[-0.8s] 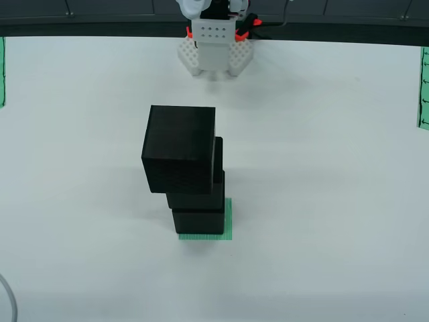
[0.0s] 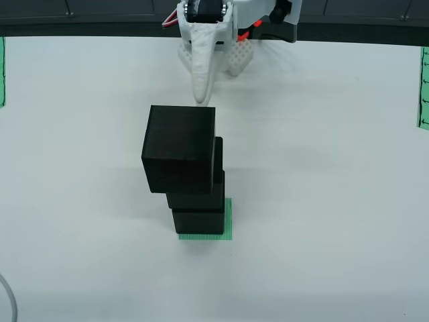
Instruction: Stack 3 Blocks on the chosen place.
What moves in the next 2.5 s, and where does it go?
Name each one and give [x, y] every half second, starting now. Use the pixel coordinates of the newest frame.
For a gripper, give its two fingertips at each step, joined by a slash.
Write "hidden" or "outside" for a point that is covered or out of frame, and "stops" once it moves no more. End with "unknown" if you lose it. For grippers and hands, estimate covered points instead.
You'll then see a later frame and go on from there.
gripper: [201, 107]/[201, 107] [201, 121]/[201, 121] [200, 128]/[200, 128] stops

